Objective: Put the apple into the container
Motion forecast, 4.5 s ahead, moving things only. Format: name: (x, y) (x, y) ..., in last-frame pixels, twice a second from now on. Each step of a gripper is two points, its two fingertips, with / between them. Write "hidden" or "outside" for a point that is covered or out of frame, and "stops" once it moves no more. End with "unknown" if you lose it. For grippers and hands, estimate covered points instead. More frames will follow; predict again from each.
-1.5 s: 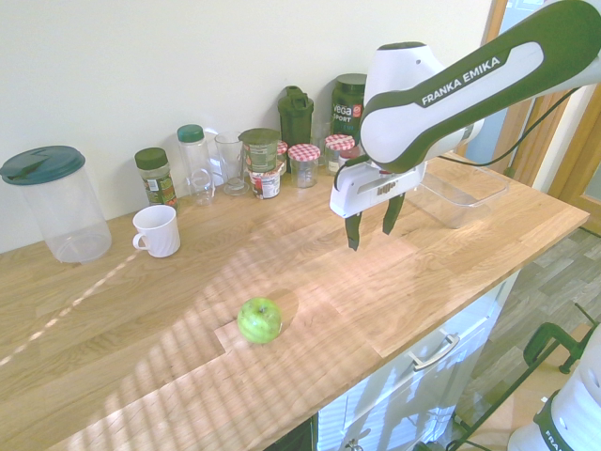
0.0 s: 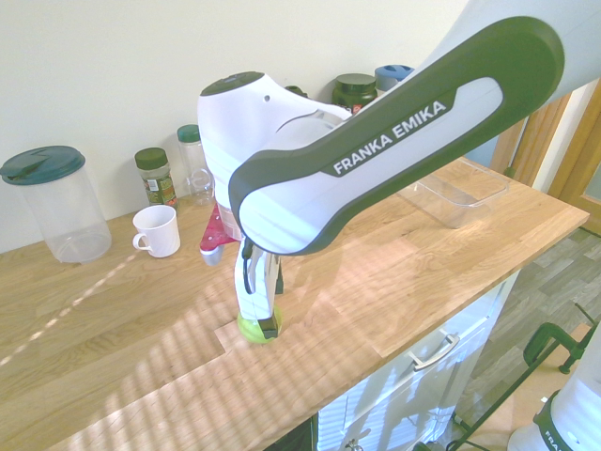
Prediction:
green apple: (259, 320) (259, 320) (259, 320) (268, 294) (339, 202) (406, 154) (429, 167) (441, 177) (441, 183) (441, 186)
robot gripper: (271, 336)/(279, 293) (263, 347)/(270, 302) (257, 348)/(266, 304) (264, 318)/(276, 279) (328, 218)/(351, 195) (391, 165)/(419, 153) (415, 177)/(442, 168) (427, 186)/(454, 179) (427, 188)/(456, 183) (428, 174)/(459, 168)

